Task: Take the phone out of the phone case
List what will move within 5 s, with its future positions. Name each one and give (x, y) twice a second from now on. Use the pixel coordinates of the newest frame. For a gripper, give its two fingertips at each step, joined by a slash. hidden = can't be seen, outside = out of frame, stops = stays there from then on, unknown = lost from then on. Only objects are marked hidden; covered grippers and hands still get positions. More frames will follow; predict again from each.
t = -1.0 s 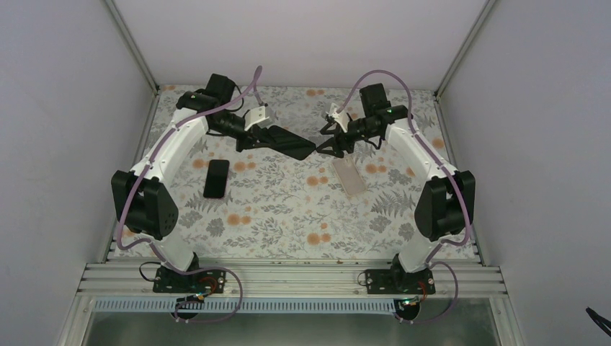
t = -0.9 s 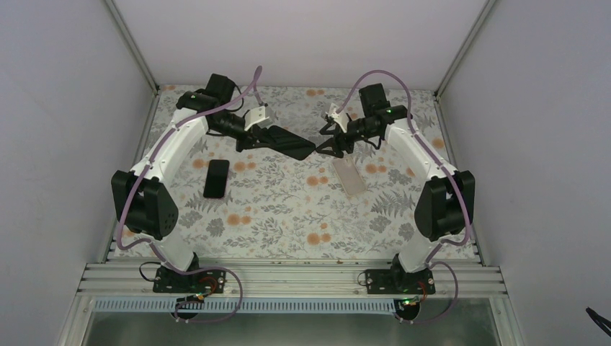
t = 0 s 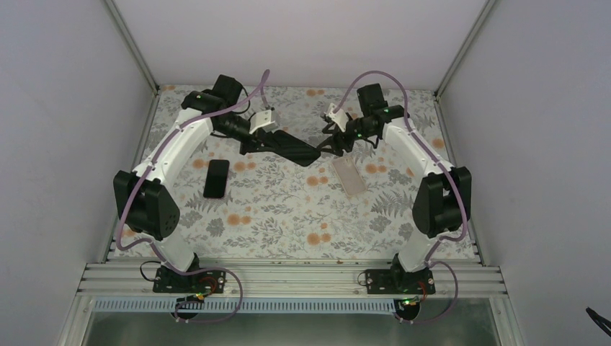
dark phone with teal edge: (295, 148) (292, 144) (291, 143) (290, 141) (288, 140) (288, 140) (288, 149) (286, 154) (280, 143) (283, 108) (282, 86)
black phone case: (295, 148) (292, 144) (291, 143) (290, 141) (288, 140) (288, 140) (288, 149) (286, 154) (280, 143) (283, 108) (282, 86)
robot's left gripper: (280, 146)/(280, 149) (276, 141)/(277, 144) (276, 141)/(276, 144) (276, 141)/(276, 144) (275, 139)/(275, 142) (276, 139)/(276, 142) (276, 147)/(276, 150) (274, 153)/(274, 156) (273, 108)/(282, 137) (261, 76)/(280, 110) (266, 68)/(291, 95)
robot's right gripper: (318, 148)/(324, 132) (321, 153)/(326, 135) (317, 151)/(322, 133) (316, 150)/(321, 133) (316, 144)/(321, 128) (315, 142)/(320, 126) (299, 150)/(301, 132) (293, 161)/(291, 153) (287, 155)/(287, 154) (296, 107)/(297, 107) (287, 78)/(289, 78)

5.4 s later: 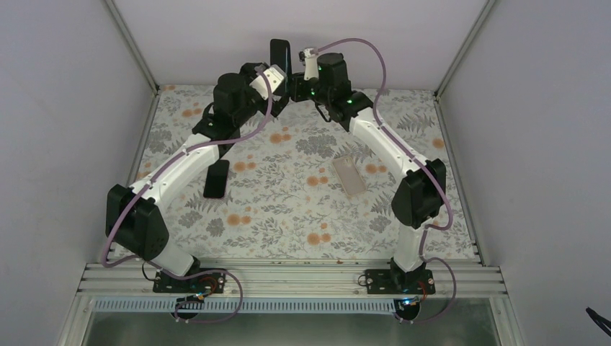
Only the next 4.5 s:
dark phone with teal edge: (281, 66) (279, 63) (277, 60) (275, 62) (273, 63) (274, 61) (278, 60) (272, 77) (261, 119) (249, 161)
black phone case: (281, 66) (279, 63) (277, 60) (275, 62) (274, 63) (275, 62) (281, 61) (303, 82) (310, 129) (318, 177)
robot's left gripper: (265, 64)/(291, 90) (261, 73)/(287, 97) (258, 70)/(285, 93) (254, 66)/(282, 87) (255, 70)/(276, 89) (263, 72)/(273, 81) (270, 72)/(272, 74) (262, 85)/(263, 87) (242, 138)/(243, 140) (248, 164)/(249, 166)
robot's right gripper: (285, 79)/(287, 79) (285, 72)/(287, 72) (282, 74)/(283, 73) (281, 71)/(283, 71) (274, 82)/(275, 82) (272, 76)/(273, 76) (278, 74)/(280, 74) (311, 91)/(312, 91) (341, 122)/(342, 121) (326, 181)/(327, 180)

